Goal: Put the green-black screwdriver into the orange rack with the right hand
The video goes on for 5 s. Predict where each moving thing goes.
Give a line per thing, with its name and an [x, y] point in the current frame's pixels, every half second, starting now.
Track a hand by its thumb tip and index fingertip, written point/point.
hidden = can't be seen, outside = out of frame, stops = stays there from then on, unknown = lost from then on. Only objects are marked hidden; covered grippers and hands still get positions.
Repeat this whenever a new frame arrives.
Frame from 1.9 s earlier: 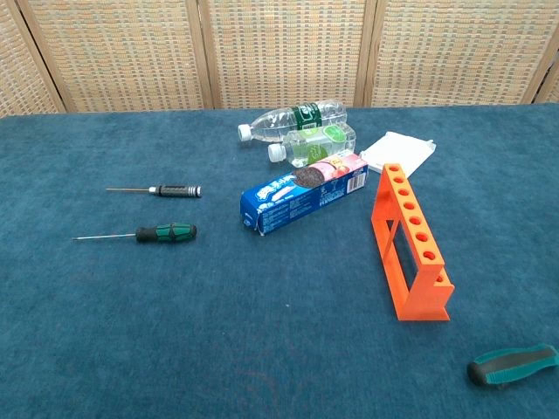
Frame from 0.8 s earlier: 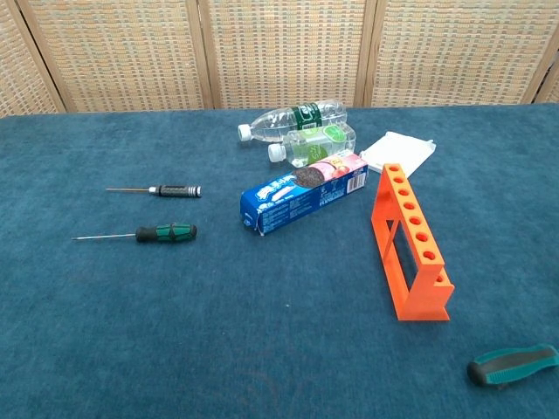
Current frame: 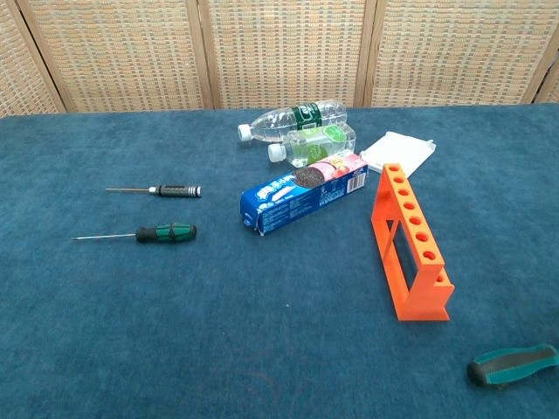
large green-black screwdriver: [517, 365] [517, 365] [517, 365] [517, 365] [517, 365] [517, 365] [518, 366] [523, 346] [524, 234] [526, 134] [513, 75]
right robot hand: outside [557, 351]/[538, 288] [543, 384]/[505, 324] [525, 378]/[491, 322] [518, 390]/[486, 336] [514, 400]/[483, 347] [513, 395]/[491, 350] [516, 368]/[503, 327] [526, 245]/[521, 208] [535, 128]/[539, 95] [522, 48]/[532, 17]

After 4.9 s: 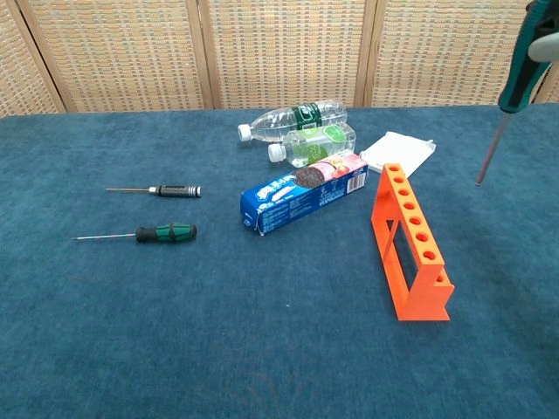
large green-black screwdriver: [521, 76] [478, 69] [439, 83] [435, 88] [429, 93] [425, 98] [425, 91] [427, 87] [431, 93] [434, 95] [428, 125]
right robot hand: [531, 51]/[541, 21] [488, 38]/[498, 3] [443, 58]/[456, 21] [436, 64]/[451, 27] [430, 69]/[445, 33] [423, 75]/[438, 40] [423, 67]/[439, 33] [427, 63]/[442, 30] [431, 70]/[445, 37] [433, 73]/[448, 41] [427, 107]/[438, 76]

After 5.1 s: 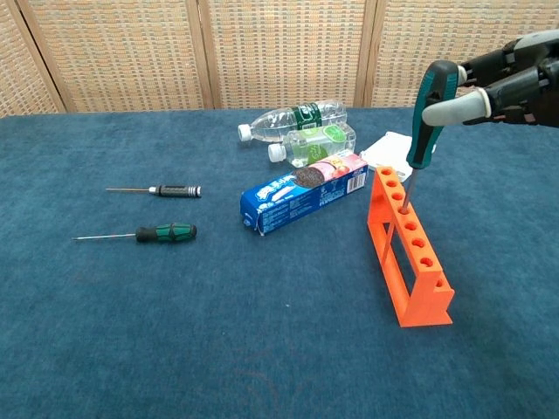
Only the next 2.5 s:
large green-black screwdriver: [426, 133] [412, 175] [407, 197] [417, 203] stops
orange rack: [409, 251] [408, 259] [410, 264] stops
right robot hand: [425, 116]/[436, 85] [412, 158]/[420, 128] [404, 177]/[406, 147] [402, 180]/[394, 153] [425, 148]/[413, 118] [549, 117]/[523, 66]

